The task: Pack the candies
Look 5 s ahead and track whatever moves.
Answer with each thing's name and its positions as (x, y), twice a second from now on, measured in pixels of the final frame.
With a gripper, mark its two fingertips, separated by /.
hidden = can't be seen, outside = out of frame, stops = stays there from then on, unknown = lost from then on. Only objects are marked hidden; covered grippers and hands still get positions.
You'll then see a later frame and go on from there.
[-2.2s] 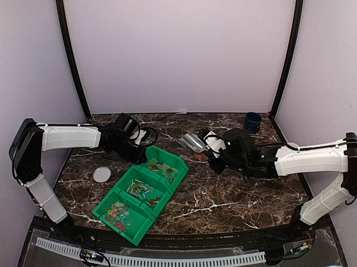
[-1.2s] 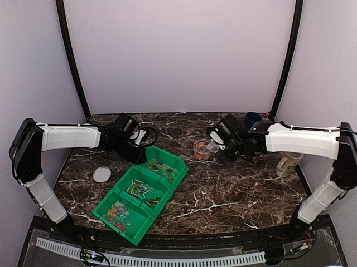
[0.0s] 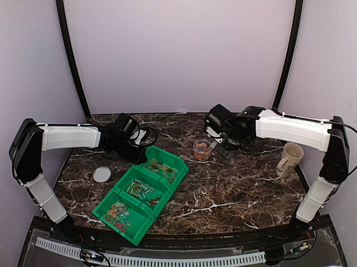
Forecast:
green three-compartment candy bin: (142, 193) (142, 193) (142, 193) (145, 191) (148, 189) (152, 187) (151, 187) (147, 189) (144, 192) (143, 195) (142, 196)
metal scoop: (217, 145) (213, 144) (192, 150) (186, 143) (182, 136) (177, 128) (178, 135) (180, 148) (179, 161) (172, 170) (167, 173)
robot's left gripper: (144, 160)/(146, 161) (144, 160)/(146, 161) (144, 160)/(146, 161) (145, 161)/(147, 161) (151, 160)/(153, 160) (158, 158)/(159, 157) (160, 157)/(160, 156) (154, 159)/(155, 158) (146, 162)/(148, 162) (147, 164)/(149, 164) (148, 166)/(150, 166)
robot's right gripper: (226, 148)/(228, 147) (223, 147)/(224, 145) (202, 152)/(203, 150) (189, 165)/(189, 162) (191, 132)/(193, 129) (189, 131)/(190, 129) (190, 127)/(192, 125) (191, 134)/(192, 132) (191, 163)/(192, 160) (186, 169)/(186, 166) (177, 176)/(177, 174)

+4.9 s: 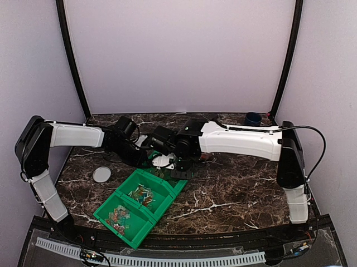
metal scoop: (167, 172) (168, 174) (168, 175) (169, 175) (168, 172) (165, 174) (166, 172) (169, 166) (186, 156) (207, 146) (211, 148)
robot's right gripper: (180, 174)/(181, 172) (176, 177)/(176, 175) (174, 178)/(174, 176) (178, 176)/(179, 173) (176, 176)/(177, 174) (173, 179)/(173, 177) (176, 178)/(177, 176) (180, 173)/(181, 172) (194, 157)/(196, 155) (214, 153)/(216, 151) (223, 151)/(225, 150)

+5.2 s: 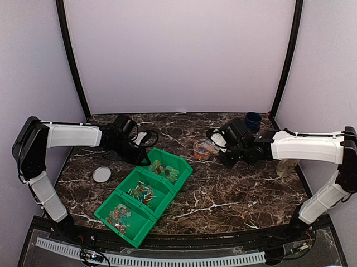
metal scoop: (213, 148) (215, 147) (217, 145) (209, 148) (187, 161) (174, 171) (166, 174) stops
robot's right gripper: (223, 153)/(224, 151) (222, 151)/(223, 149) (226, 150)/(227, 148) (222, 144)/(223, 142) (194, 157)/(194, 154) (186, 171)/(186, 169) (176, 176)/(176, 173) (172, 178)/(173, 176) stops

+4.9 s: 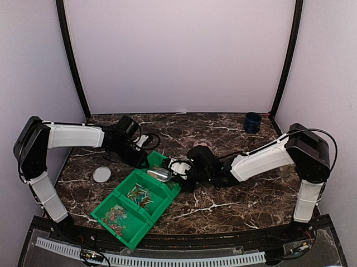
green three-compartment candy bin: (139, 197) (141, 196) (142, 196) (142, 196) (142, 196) (142, 196) (142, 196) (142, 196) (142, 196) (142, 195) (143, 187)
metal scoop: (163, 175) (167, 171) (174, 161) (191, 145) (211, 141) (213, 146) (215, 146) (216, 144) (217, 141) (218, 140) (222, 140)
robot's left gripper: (147, 166)/(149, 167) (148, 165)/(150, 166) (148, 165)/(150, 166) (148, 165)/(150, 165) (148, 165)/(150, 165) (148, 165)/(150, 165) (148, 165)/(150, 165) (148, 165)/(150, 165) (148, 165)/(150, 165) (147, 165)/(149, 165) (146, 157)/(148, 158)
robot's right gripper: (172, 180)/(173, 178) (177, 177)/(178, 175) (182, 173)/(184, 171) (200, 149)/(202, 147) (220, 148)/(222, 146) (222, 150)/(223, 149) (222, 151)/(223, 149) (223, 149)/(225, 147) (225, 146)/(226, 144) (226, 144)/(228, 142) (232, 146)/(233, 145)

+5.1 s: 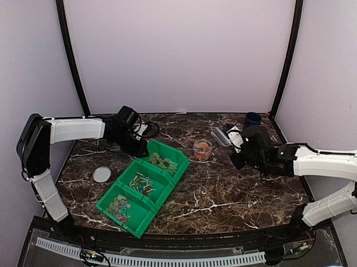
green three-compartment candy bin: (143, 186) (145, 172) (148, 158) (148, 154) (148, 153) (148, 152) (148, 152) (148, 152) (148, 152) (148, 151) (147, 144)
metal scoop: (223, 140) (228, 140) (232, 140) (234, 142) (235, 145) (234, 148) (231, 150) stops
robot's left gripper: (146, 155)/(148, 155) (150, 147)/(152, 147) (149, 133)/(151, 133) (145, 123)/(153, 124) (132, 108)/(148, 107) (135, 141)/(154, 139) (131, 153)/(150, 150) (128, 170)/(147, 166) (125, 166)/(145, 163) (117, 161)/(137, 159) (118, 153)/(137, 150)
robot's right gripper: (231, 147)/(233, 146) (234, 148)/(236, 147) (238, 149)/(240, 148) (237, 153)/(240, 152) (237, 156)/(239, 155) (239, 156)/(241, 155) (233, 155)/(235, 155) (231, 156)/(234, 155) (230, 156)/(234, 155) (230, 157)/(236, 155) (231, 154)/(237, 152)

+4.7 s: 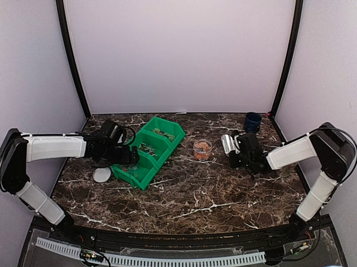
green three-compartment candy bin: (147, 151) (147, 141) (147, 138) (144, 136) stops
robot's left gripper: (118, 160)/(138, 158) (122, 148)/(142, 145) (124, 146)/(143, 143) (112, 134)/(131, 131) (104, 129)/(123, 124) (102, 150)/(123, 148) (99, 167)/(120, 164) (99, 172)/(119, 169) (99, 172)/(119, 168) (102, 169)/(121, 166) (106, 175)/(121, 174)
robot's right gripper: (230, 155)/(237, 154) (231, 154)/(238, 152) (234, 149)/(241, 148) (234, 148)/(242, 147) (234, 150)/(242, 148) (230, 147)/(240, 145) (230, 149)/(239, 146) (228, 150)/(238, 148) (227, 151)/(236, 148) stops

